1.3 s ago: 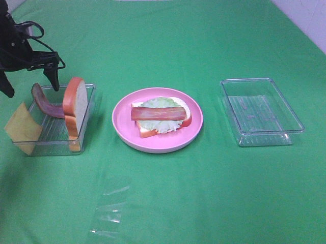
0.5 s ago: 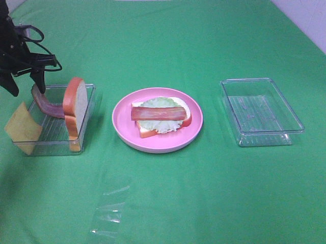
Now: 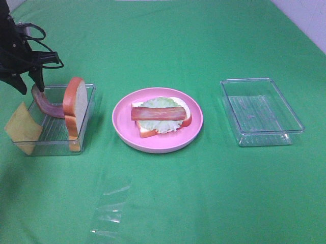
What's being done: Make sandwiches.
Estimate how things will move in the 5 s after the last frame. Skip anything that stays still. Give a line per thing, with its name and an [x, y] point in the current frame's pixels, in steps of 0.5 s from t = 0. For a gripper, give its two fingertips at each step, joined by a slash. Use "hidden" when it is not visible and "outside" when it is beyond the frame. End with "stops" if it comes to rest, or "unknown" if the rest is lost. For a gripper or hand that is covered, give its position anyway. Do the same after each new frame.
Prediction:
bacon strip: [48, 106] [48, 106] [49, 106] [54, 96] [81, 42] [146, 28] [160, 65] [173, 102] [170, 112] [165, 111] [164, 112]
black robot gripper: [24, 94]/[42, 92] [29, 93]/[41, 92] [33, 93]/[41, 92] [42, 80]/[46, 80] [71, 22]/[75, 22] [137, 6]/[141, 5] [149, 45]/[153, 46] [162, 85]/[165, 86] [154, 95]/[157, 96] [144, 93]/[157, 95] [134, 82]/[165, 86]

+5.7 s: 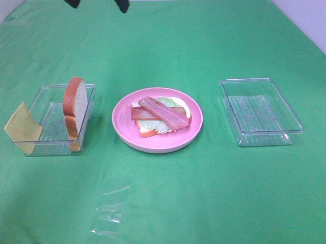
yellow cheese slice: [23, 128] [23, 128] [23, 128] [23, 128] [23, 128] [24, 129] [25, 129] [29, 116] [39, 78] [97, 59] [165, 53]
black robot gripper: [75, 8]/[125, 13] [38, 47]/[78, 47] [0, 85]/[32, 81] [1, 111]/[42, 106] [4, 126]/[47, 120] [11, 122]/[37, 121] [17, 122]/[28, 124] [22, 110]/[27, 113] [30, 74]/[35, 76] [88, 55]/[94, 57] [157, 50]/[162, 51]

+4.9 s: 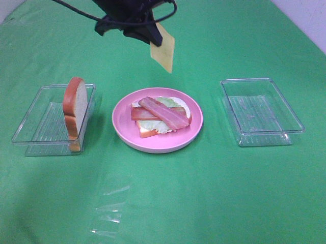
yellow cheese slice: [162, 48] [179, 86] [173, 97] [164, 106] [159, 112] stops
black robot gripper: [154, 45]/[159, 46] [173, 82]/[178, 84] [164, 93]/[174, 94] [153, 101]/[169, 101] [143, 93]/[180, 90] [121, 49]/[165, 49] [67, 42]/[115, 43] [48, 68]/[98, 66] [47, 97]/[97, 91] [53, 98]/[93, 97] [62, 98]/[87, 103]

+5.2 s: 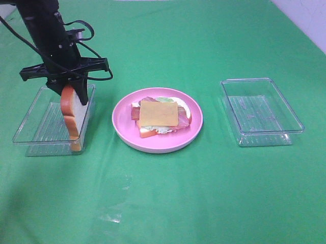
white bread slice: [75, 114] [73, 103] [85, 83] [104, 58] [138, 59] [156, 85] [159, 98] [157, 103] [155, 108] stops
black robot gripper: [65, 99]/[85, 105] [62, 86]/[81, 93] [72, 65]/[91, 72] [89, 41]/[108, 45] [122, 46]/[139, 45] [141, 75]/[156, 71] [130, 80]/[151, 75] [107, 69]/[138, 64] [84, 59]/[126, 54] [17, 67]/[59, 63] outside

